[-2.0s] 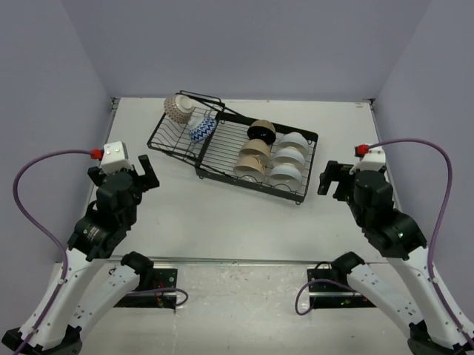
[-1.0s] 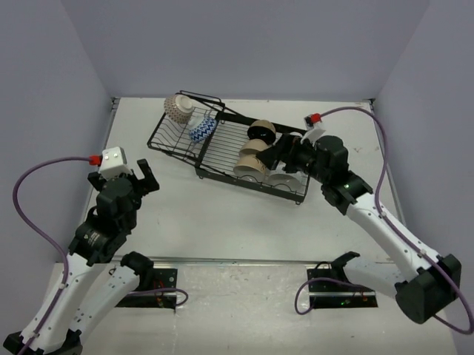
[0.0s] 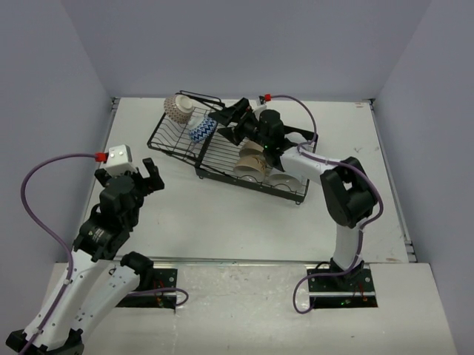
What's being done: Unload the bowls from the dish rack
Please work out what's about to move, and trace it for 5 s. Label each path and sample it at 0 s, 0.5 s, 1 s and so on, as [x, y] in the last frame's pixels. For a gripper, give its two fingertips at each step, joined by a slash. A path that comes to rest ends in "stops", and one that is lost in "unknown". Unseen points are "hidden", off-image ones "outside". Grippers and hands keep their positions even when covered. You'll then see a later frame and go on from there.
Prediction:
blue zigzag bowl with red interior: [202, 129] [202, 129] [202, 129] [202, 129] [202, 129] [202, 129] [201, 129] [200, 128] [198, 127] [194, 122] [200, 123]
robot's right gripper: [210, 115]/[218, 130] [209, 121]/[217, 136] [205, 121]/[212, 136] [201, 119]/[207, 133] [199, 119]/[204, 132] [198, 121]/[201, 130] [199, 125]/[199, 128] [198, 124]/[198, 125] [196, 123]/[197, 124] stops

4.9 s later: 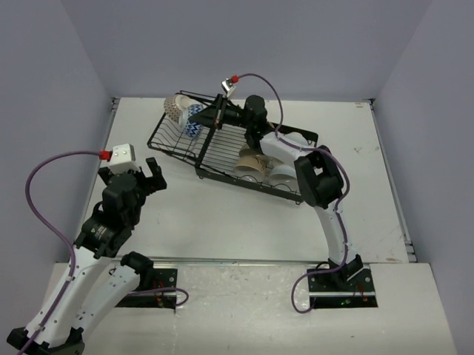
blue zigzag bowl with red interior: [193, 121] [217, 129] [274, 205] [296, 226] [286, 235] stops
robot's left gripper: [129, 173]/[159, 167] [123, 175]/[153, 168] [122, 175]/[153, 168] [120, 176]/[150, 168] [119, 176]/[149, 168] [124, 172]/[154, 164] [150, 128]/[178, 119] [122, 89]/[135, 74] [155, 106]/[155, 92] [162, 101]/[158, 87] [166, 103]/[161, 88]
robot's right gripper: [189, 119]/[189, 120] [213, 136]/[213, 135] [256, 215]/[257, 214] [282, 237]/[284, 236] [273, 247]/[278, 243] [263, 247]/[280, 235] [266, 208]/[293, 196] [270, 219]/[291, 202] [267, 226]/[287, 209] [263, 228]/[283, 211] [262, 228]/[282, 211]

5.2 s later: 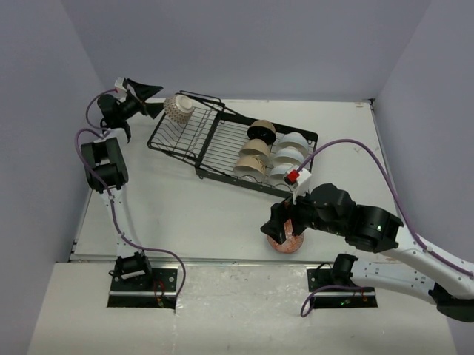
brown patterned bowl: [179, 109] [179, 109] [179, 109] [179, 109] [179, 109] [181, 109] [183, 109] [185, 108] [186, 105] [190, 82] [247, 92]
robot's left gripper: [167, 104]/[162, 89] [168, 105]/[162, 89] [168, 106]/[162, 89] [169, 106]/[162, 90] [171, 105]/[164, 90] [172, 104]/[167, 94] [176, 102]/[173, 96] [179, 100]/[179, 100] [179, 96]/[179, 96] [181, 72]/[181, 72] [251, 90]/[251, 90]
robot's right gripper: [262, 228]/[282, 211] [262, 227]/[281, 210] [260, 229]/[279, 212] [258, 230]/[278, 212] [257, 231]/[276, 213] [256, 233]/[275, 215] [255, 233]/[274, 215] [255, 233]/[274, 215] [255, 233]/[274, 215] [259, 226]/[280, 210] [300, 167]/[329, 167]

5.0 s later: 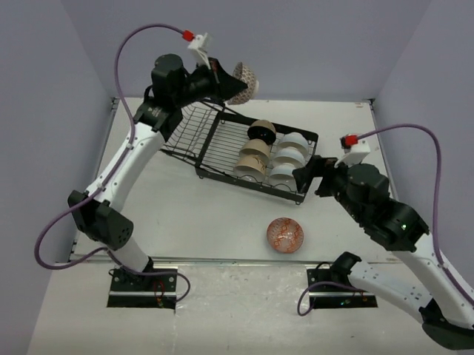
brown patterned bowl: [243, 84] [281, 167] [289, 216] [292, 231] [284, 231] stops
robot's left gripper: [246, 85]/[246, 85] [288, 198]/[288, 198] [297, 232]/[297, 232] [299, 246]/[299, 246] [292, 246]/[292, 246] [290, 238]/[292, 244] [289, 236]/[293, 245] [286, 225]/[299, 252] [247, 161]/[275, 170] [229, 172]/[247, 158] [243, 170]/[251, 151]
robot's right gripper: [295, 171]/[324, 169] [377, 166]/[409, 176] [368, 181]/[403, 189] [367, 184]/[401, 192] [363, 185]/[398, 193] [359, 185]/[393, 192] [358, 185]/[392, 192] [355, 185]/[389, 191] [346, 178]/[380, 183] [323, 174]/[355, 178] [326, 167]/[358, 174]

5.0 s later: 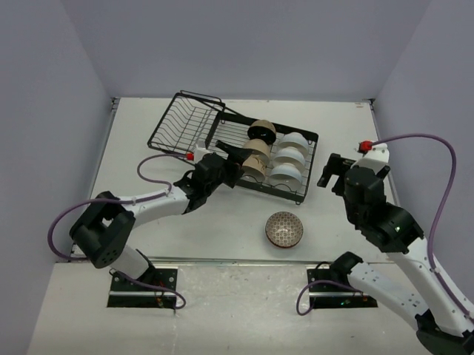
tan bowl: [250, 168] [250, 168] [250, 168] [250, 167] [251, 166] [251, 166] [253, 166] [253, 161] [254, 153] [254, 164] [240, 206]
robot's left gripper: [243, 170]/[251, 151] [247, 167]/[252, 153] [249, 166]/[251, 159] [254, 160]/[254, 159] [254, 160]/[254, 160] [255, 161]/[256, 160] [259, 161]/[260, 160] [260, 158]/[260, 157] [260, 147]/[260, 147] [274, 158]/[275, 158] [242, 218]/[243, 219]
robot's right gripper: [326, 167]/[358, 174] [331, 168]/[362, 174] [330, 168]/[362, 174] [329, 169]/[361, 174] [328, 169]/[360, 173] [326, 170]/[358, 173] [325, 171]/[357, 173] [322, 171]/[354, 173] [319, 172]/[351, 173] [315, 173]/[346, 173] [311, 172]/[341, 172]

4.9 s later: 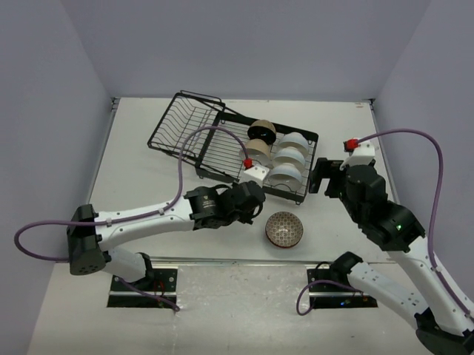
tan bowl: [241, 203] [235, 214] [232, 220] stops
robot's left gripper: [250, 209]/[251, 209] [236, 229]/[237, 230] [241, 227]/[244, 229] [224, 191]/[252, 202] [152, 174]/[185, 170] [154, 184]/[186, 184] [159, 184]/[190, 185] stops
robot's right gripper: [311, 172]/[342, 172] [309, 173]/[339, 173] [309, 173]/[339, 173] [304, 174]/[335, 173] [290, 186]/[313, 170] [293, 181]/[303, 170] [298, 175]/[300, 173] [300, 176]/[302, 174] [302, 178]/[303, 177] [303, 168]/[303, 168] [298, 171]/[301, 171]

